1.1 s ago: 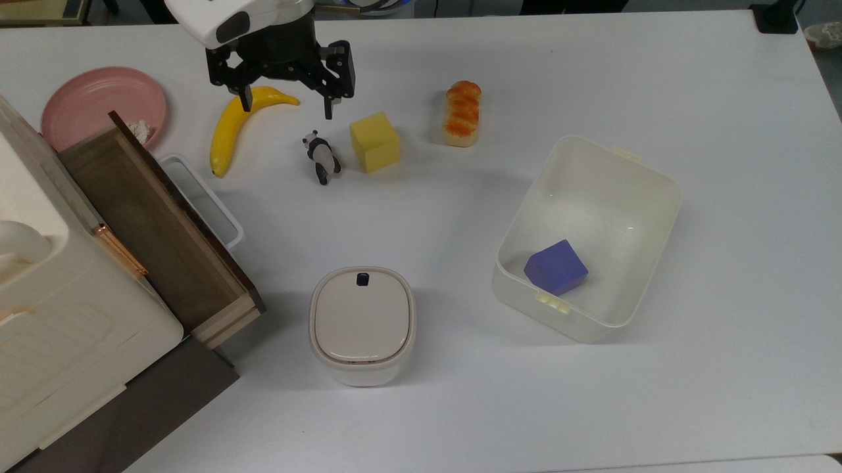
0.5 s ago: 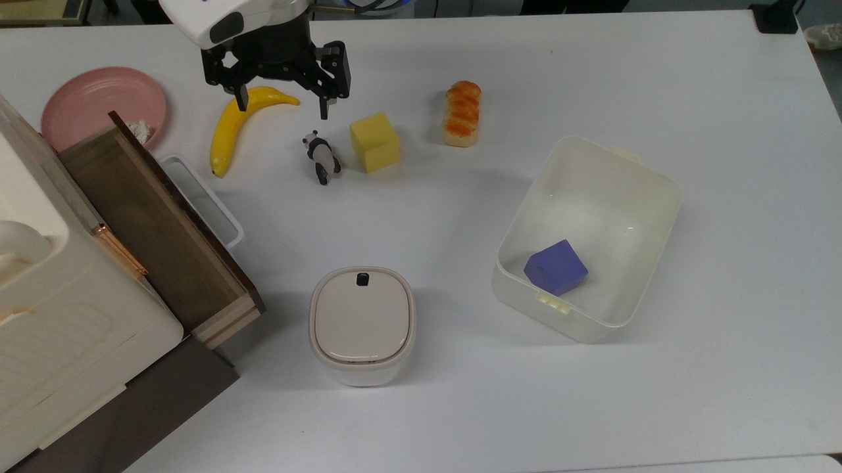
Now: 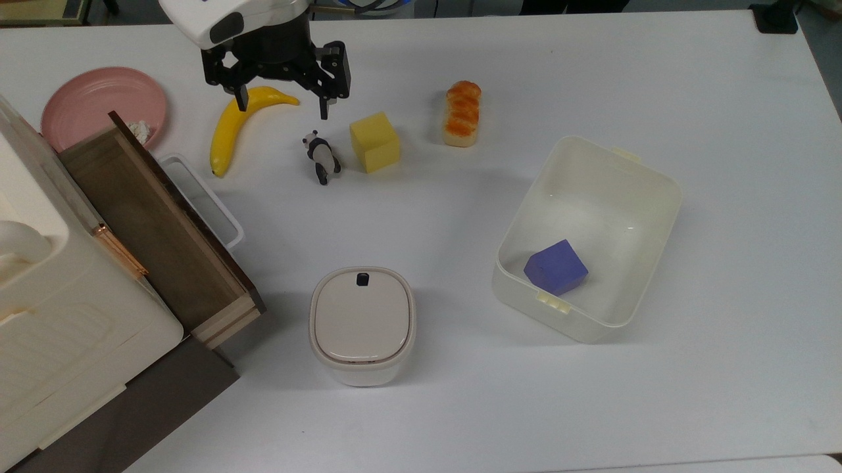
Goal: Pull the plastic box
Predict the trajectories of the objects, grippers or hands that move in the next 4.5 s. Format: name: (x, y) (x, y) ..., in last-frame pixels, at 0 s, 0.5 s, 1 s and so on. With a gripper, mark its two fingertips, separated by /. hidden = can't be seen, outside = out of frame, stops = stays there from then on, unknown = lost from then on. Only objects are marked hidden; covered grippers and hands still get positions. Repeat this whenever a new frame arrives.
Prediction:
translucent plastic box: (588, 239) (588, 239) (588, 239) (588, 239) (588, 239) (588, 239) (588, 239) (576, 233) (564, 227) (564, 227)
blue cube: (556, 267) (556, 267) (556, 267) (556, 267) (556, 267) (556, 267) (556, 267) (545, 261) (534, 256) (534, 256)
gripper: (248, 107)/(321, 115) (248, 107)/(321, 115) (255, 111)/(327, 117) (295, 117)/(367, 116) (413, 139)/(471, 108) (511, 201)/(547, 158) (546, 235)/(571, 192) (499, 198)/(526, 152) (466, 187)/(495, 140) (407, 131)/(449, 86)

